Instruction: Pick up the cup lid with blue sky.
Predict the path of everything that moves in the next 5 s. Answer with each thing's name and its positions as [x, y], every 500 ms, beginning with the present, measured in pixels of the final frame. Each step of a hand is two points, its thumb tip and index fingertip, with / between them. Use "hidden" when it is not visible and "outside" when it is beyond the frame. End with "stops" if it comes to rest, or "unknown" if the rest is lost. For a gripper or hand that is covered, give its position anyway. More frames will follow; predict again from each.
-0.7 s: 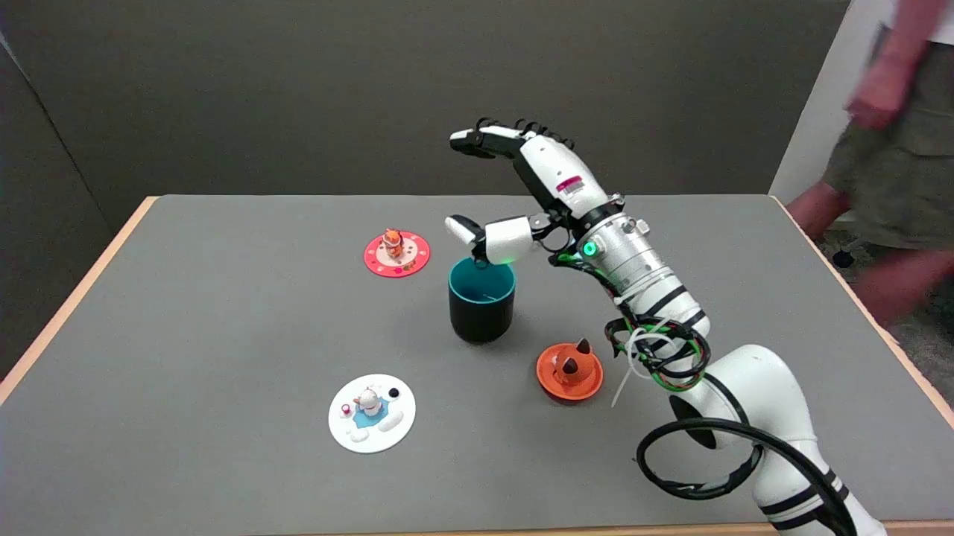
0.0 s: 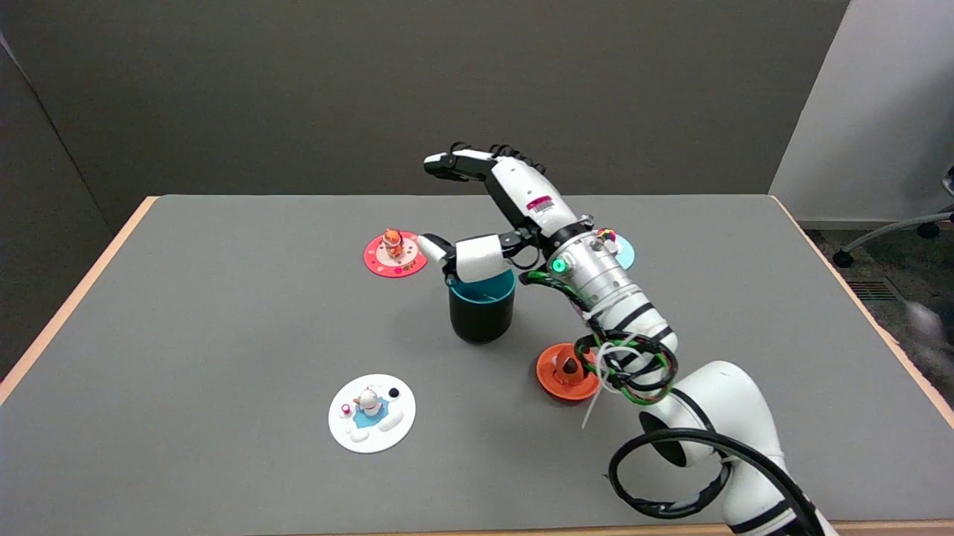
five-fingered robot hand: [419, 240]/[425, 164] [453, 235]/[461, 157] [500, 225]/[509, 155] [550, 216]/[560, 164] [578, 219]/[589, 183] [583, 216]/[590, 185] [577, 219]/[581, 170] [552, 213]/[547, 161] [556, 213]/[550, 165] [599, 208]/[599, 162] [611, 225]/[610, 186]

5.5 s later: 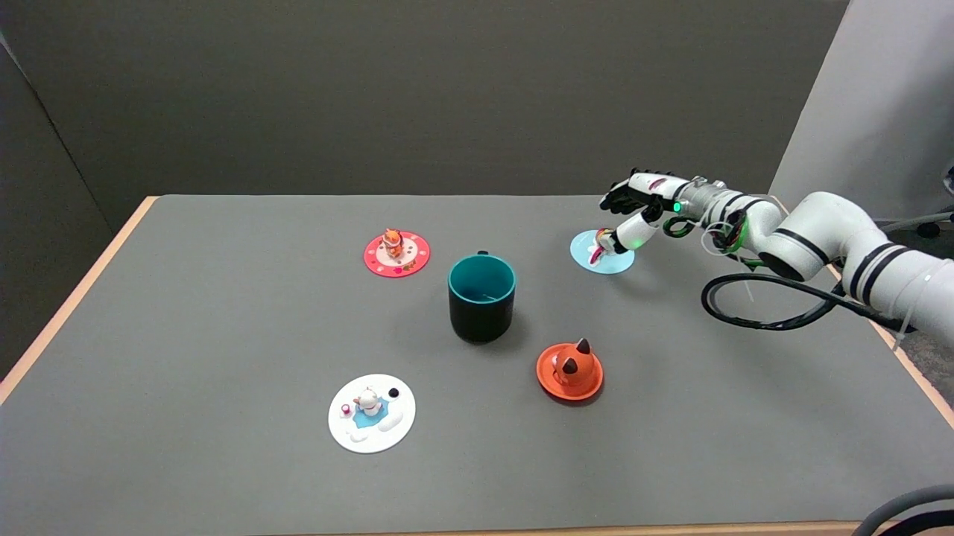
light blue cup lid with rainbow figure: [602, 252] [602, 252] [602, 252] [602, 252] [602, 251] [601, 250] [601, 250] [597, 246] [591, 239] [581, 230] [571, 221]
five-fingered robot hand: [602, 241]/[601, 204] [596, 247]/[595, 213] [597, 250]/[595, 216] [602, 254]/[598, 221] [608, 250]/[600, 228] [605, 249]/[598, 226] [603, 249]/[601, 228] [600, 244]/[600, 224] [594, 238]/[595, 216] [584, 228]/[586, 207] [574, 219]/[576, 197]

